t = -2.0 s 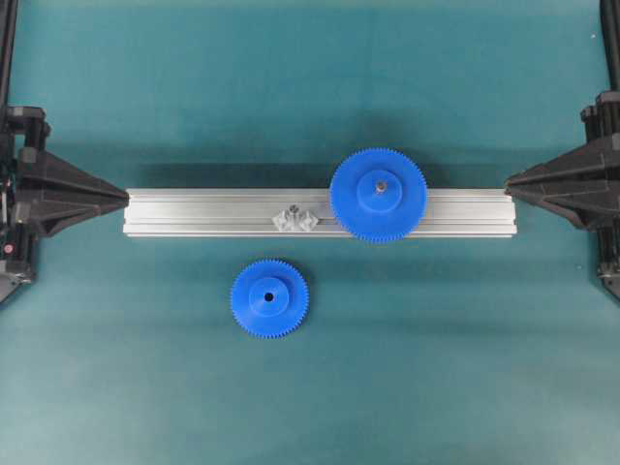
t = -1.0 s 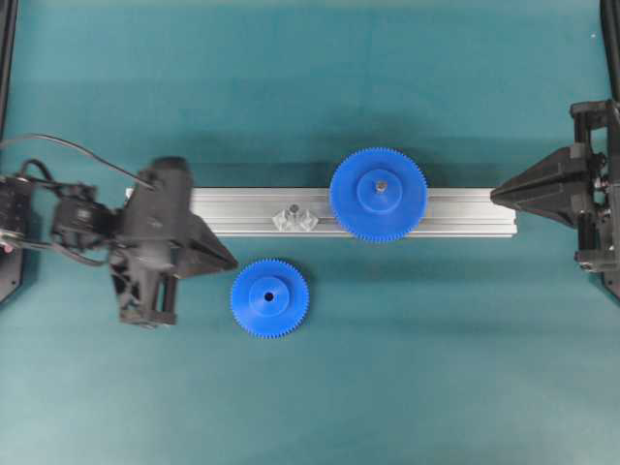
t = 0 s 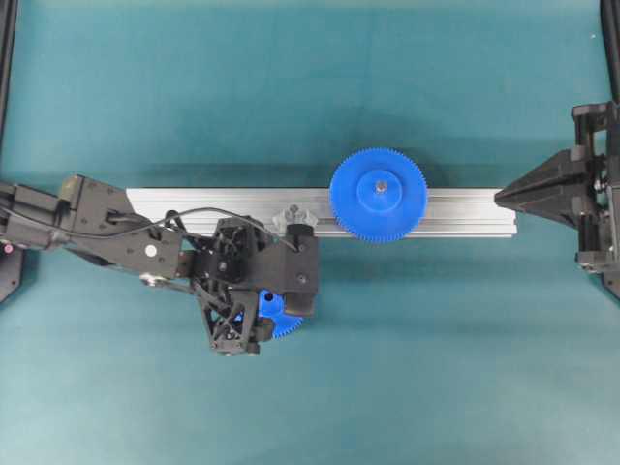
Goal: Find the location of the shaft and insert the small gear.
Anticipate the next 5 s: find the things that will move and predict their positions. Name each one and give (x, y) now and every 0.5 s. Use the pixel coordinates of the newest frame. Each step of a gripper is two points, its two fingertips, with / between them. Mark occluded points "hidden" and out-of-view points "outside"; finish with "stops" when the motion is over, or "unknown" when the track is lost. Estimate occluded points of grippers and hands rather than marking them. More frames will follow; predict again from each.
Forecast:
small blue gear: (269, 298) (269, 299) (274, 295) (296, 267) (300, 217) (308, 213) (306, 213) (304, 212) (301, 209) stops
left gripper: (273, 271)/(272, 327) (273, 273)/(272, 324) (278, 279)/(277, 310) (298, 254)/(296, 285) (303, 202)/(301, 234) (315, 201)/(315, 232) (311, 198)/(310, 231) (306, 196)/(305, 229) (304, 192)/(304, 226) (299, 192)/(299, 226) (297, 192)/(297, 226)
right gripper: (494, 201)/(494, 196) (495, 200)/(495, 196) (503, 200)/(503, 195) (507, 201)/(507, 196) (514, 203)/(514, 199) stops

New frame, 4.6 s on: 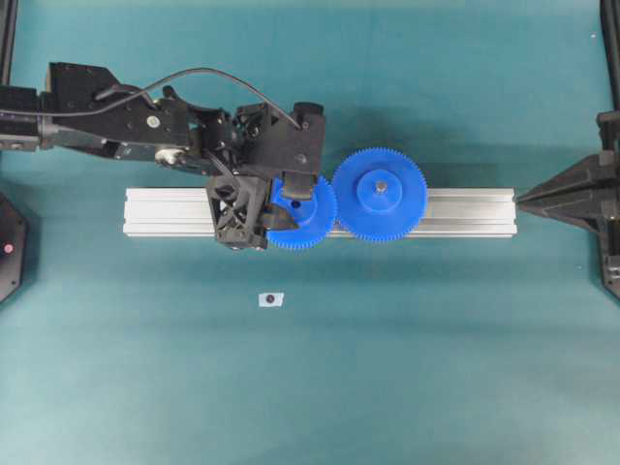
left gripper: (297, 192)/(297, 226) (297, 192)/(297, 226) (297, 192)/(297, 226) (298, 192)/(298, 226) (299, 191)/(299, 226) (300, 192)/(300, 219) (301, 194)/(301, 211) (301, 196)/(301, 203) (304, 198)/(304, 203) (288, 209)/(288, 214) (283, 211)/(283, 215)

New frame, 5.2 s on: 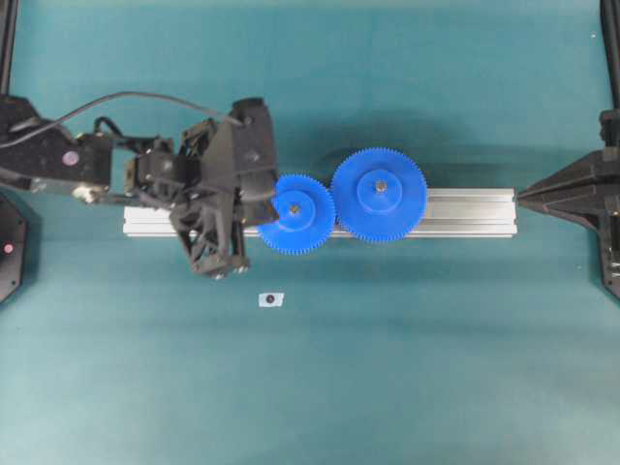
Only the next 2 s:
left gripper: (277, 213)/(277, 218) (240, 226)/(240, 231) (197, 219)/(197, 224) (185, 220)/(185, 225) (173, 221)/(173, 225)

